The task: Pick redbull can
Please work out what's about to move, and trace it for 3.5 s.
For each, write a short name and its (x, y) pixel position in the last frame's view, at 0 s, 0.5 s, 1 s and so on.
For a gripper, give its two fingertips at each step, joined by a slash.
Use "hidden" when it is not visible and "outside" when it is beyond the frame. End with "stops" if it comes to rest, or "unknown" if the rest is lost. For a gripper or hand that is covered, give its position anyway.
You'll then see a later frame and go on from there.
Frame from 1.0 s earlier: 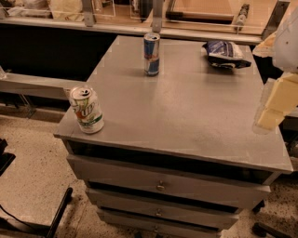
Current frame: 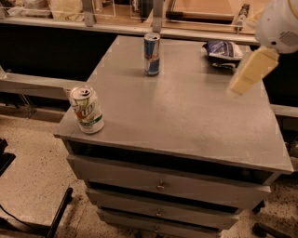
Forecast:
blue and silver Red Bull can: (152, 54) (152, 54) (152, 54) (152, 54) (152, 54) (153, 54) (155, 52) (160, 49)
robot gripper with yellow fingers: (231, 93)/(247, 22) (197, 58)/(217, 2) (169, 40)/(187, 6) (158, 42)/(176, 14) (146, 45)/(164, 23) (140, 45)/(155, 30) (143, 43)/(149, 34) (150, 39)/(156, 31)

